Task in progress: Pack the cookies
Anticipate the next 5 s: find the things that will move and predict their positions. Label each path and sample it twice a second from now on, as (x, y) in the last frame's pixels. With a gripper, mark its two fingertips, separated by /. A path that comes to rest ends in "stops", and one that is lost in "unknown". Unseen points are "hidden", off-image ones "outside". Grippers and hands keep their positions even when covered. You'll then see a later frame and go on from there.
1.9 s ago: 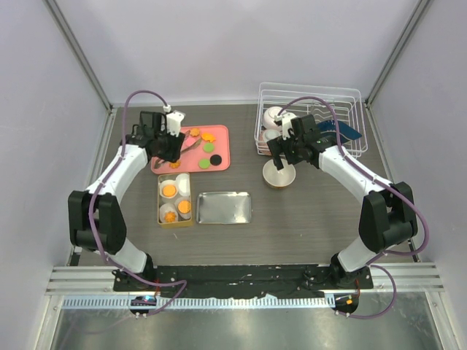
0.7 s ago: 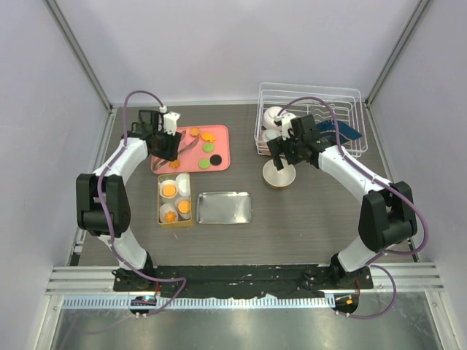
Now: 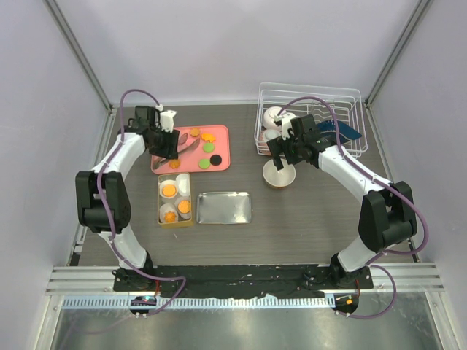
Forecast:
metal tongs: (177, 150) (176, 152) (175, 152) (168, 152) (157, 175) (158, 187) (159, 192) stops
round pink cookie: (190, 141) (190, 141) (189, 141) (184, 139) (176, 160) (179, 172) (181, 179) (181, 179) (182, 181) stops
robot's left gripper: (167, 154)/(177, 157) (167, 157)/(176, 159) (168, 156)/(175, 157) (162, 150)/(169, 152) (148, 180)/(155, 184) (149, 197)/(156, 201) (151, 196)/(158, 199) (152, 194)/(159, 197) (152, 196)/(160, 199) stops

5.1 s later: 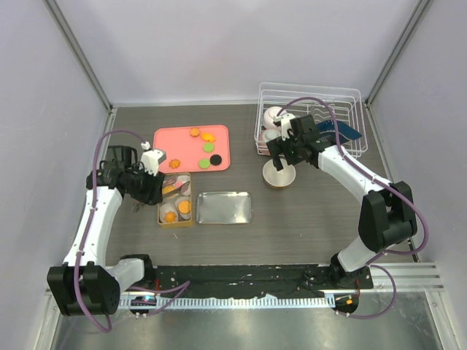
metal tongs: (162, 194) (162, 193) (162, 193) (164, 189) (165, 187) (165, 186) (162, 179) (156, 167) (151, 157) (130, 157) (132, 158)
robot's left gripper: (152, 194)/(162, 199) (153, 194)/(163, 198) (154, 193)/(162, 197) (156, 190)/(164, 194) (156, 189)/(166, 193) (156, 188)/(166, 193) (153, 182)/(164, 186) (145, 171)/(159, 174) (141, 159)/(154, 160) (121, 159)/(134, 158) (123, 164)/(135, 163)

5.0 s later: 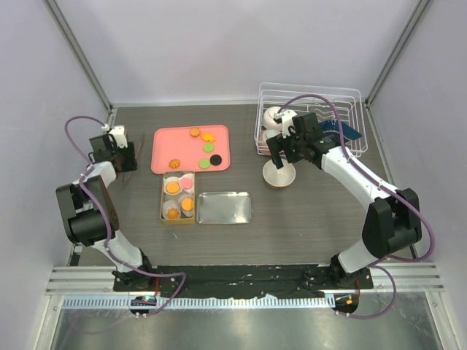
yellow tin lid with silver underside: (224, 208) (224, 208) (224, 208) (224, 208) (224, 208) (224, 208) (224, 208) (224, 208) (224, 208) (227, 211) (238, 220)
robot's left gripper: (123, 164)/(135, 163) (125, 169)/(137, 168) (124, 170)/(138, 169) (123, 172)/(140, 172) (115, 164)/(136, 164) (122, 158)/(145, 161) (143, 168)/(166, 175) (145, 172)/(167, 180) (144, 174)/(166, 181) stops
robot's right gripper: (274, 161)/(295, 150) (274, 161)/(295, 150) (274, 161)/(295, 150) (274, 161)/(295, 150) (273, 161)/(295, 150) (255, 173)/(273, 158) (251, 198)/(265, 182) (250, 206)/(263, 192) (245, 206)/(256, 195) (248, 203)/(254, 197) (253, 196)/(253, 196)

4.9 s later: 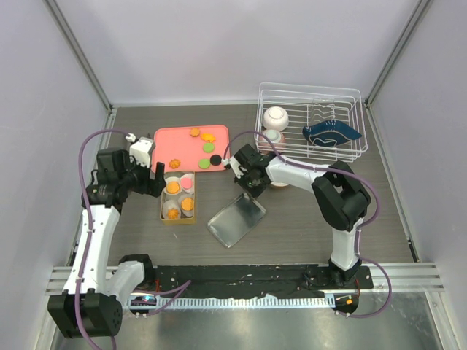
yellow tin lid with silver underside: (236, 220) (237, 217) (232, 206) (227, 183) (222, 152) (221, 152) (220, 146) (218, 148) (215, 145) stops
robot's left gripper: (143, 175)/(165, 183) (148, 176)/(169, 185) (167, 175)/(184, 187) (173, 168)/(190, 178) (178, 158)/(195, 165) (169, 139)/(188, 152) (179, 154)/(195, 163) (188, 146)/(201, 154) (192, 147)/(202, 154) (194, 150)/(201, 156) (195, 152)/(199, 155)
robot's right gripper: (252, 198)/(253, 197) (253, 196)/(253, 196) (246, 181)/(246, 181) (247, 159)/(247, 159) (246, 129)/(246, 129) (247, 139)/(247, 139) (247, 124)/(247, 124) stops

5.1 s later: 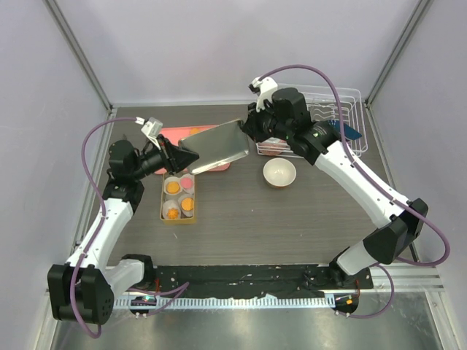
yellow tin lid with silver underside: (214, 147) (211, 144) (202, 129) (202, 144) (206, 152) (210, 151) (214, 161) (215, 160) (214, 161) (213, 159) (213, 157)
robot's left gripper: (196, 153)/(198, 154) (193, 148)/(195, 150) (180, 130)/(183, 133) (182, 139)/(184, 143) (193, 153)/(194, 156) (194, 155)/(195, 157) (199, 162)/(200, 164) stops
robot's right gripper: (243, 128)/(245, 127) (241, 138)/(254, 131) (268, 131)/(282, 125) (269, 132)/(279, 128) (262, 144)/(266, 144) (256, 135)/(259, 138) (244, 138)/(247, 143) (236, 145)/(238, 150) (232, 149)/(234, 152) (230, 152)/(232, 154) (231, 148)/(232, 149)

